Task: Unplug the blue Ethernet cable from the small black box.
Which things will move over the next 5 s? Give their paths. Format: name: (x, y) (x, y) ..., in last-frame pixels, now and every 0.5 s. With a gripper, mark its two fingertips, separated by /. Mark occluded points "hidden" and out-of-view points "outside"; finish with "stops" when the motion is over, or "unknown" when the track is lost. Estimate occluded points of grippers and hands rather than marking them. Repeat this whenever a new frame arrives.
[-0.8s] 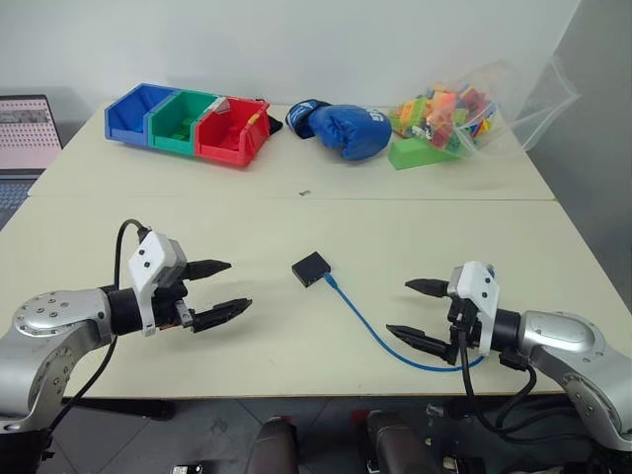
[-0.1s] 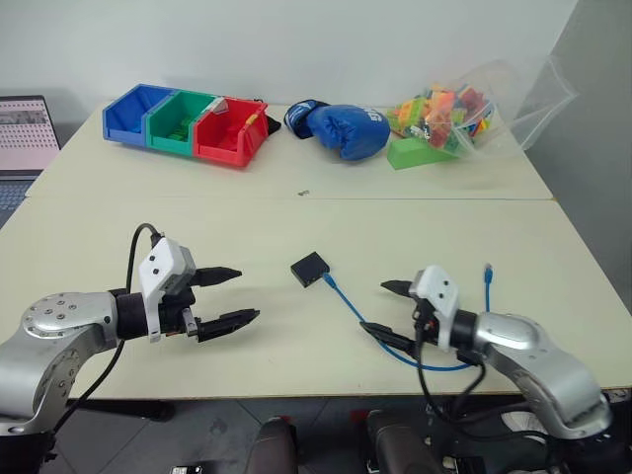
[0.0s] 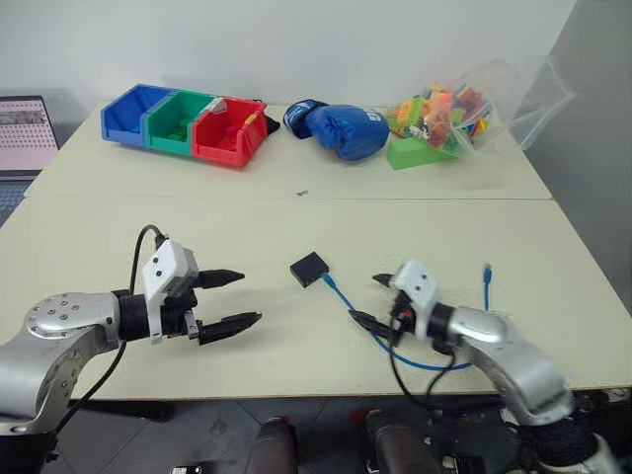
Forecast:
small black box: (310, 269) (313, 267) (316, 266) (309, 265) (305, 274) (300, 282) (298, 292) (300, 300) (300, 302) (300, 305) (303, 310)
blue Ethernet cable: (415, 364) (422, 361) (428, 358) (437, 344) (437, 343) (437, 341) (436, 343) (434, 348) (432, 350) (429, 353) (430, 358)
left gripper: (245, 276)/(263, 315) (251, 272)/(268, 307) (257, 269)/(273, 300) (274, 272)/(285, 297) (283, 276)/(291, 294) (293, 280)/(297, 292) (300, 288)/(302, 295) (302, 296)/(304, 303) (302, 298)/(304, 305) (301, 301)/(303, 308) (304, 306)/(306, 313)
right gripper: (371, 277)/(348, 311) (359, 272)/(345, 294) (347, 266)/(342, 278) (336, 255)/(335, 264) (331, 261)/(334, 277) (327, 268)/(332, 289) (326, 275)/(328, 300) (327, 281)/(323, 306) (324, 285)/(319, 304) (324, 290)/(322, 301) (327, 295)/(326, 304)

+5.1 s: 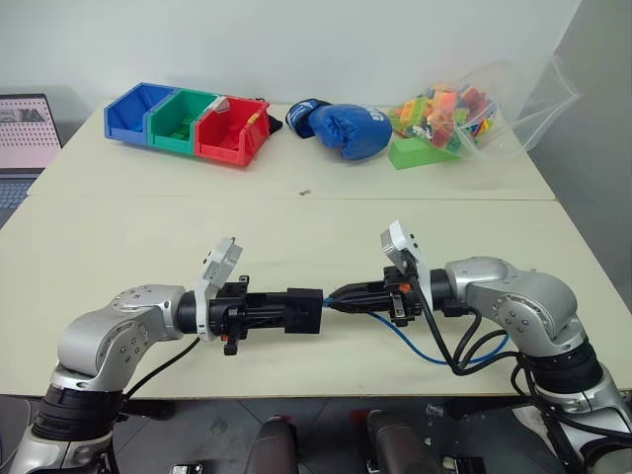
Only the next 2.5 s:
small black box: (303, 311) (301, 307) (280, 290) (266, 261) (235, 236) (217, 220)
blue Ethernet cable: (431, 359) (434, 356) (442, 323) (448, 310) stops
left gripper: (305, 307)/(306, 314) (302, 303)/(304, 311) (282, 286)/(284, 293) (268, 256)/(271, 264) (236, 230)/(242, 238) (214, 213)/(228, 224)
right gripper: (328, 296)/(327, 305) (336, 291)/(335, 301) (394, 226)/(397, 232) (413, 202)/(417, 208) (364, 208)/(355, 231) (334, 213)/(317, 248)

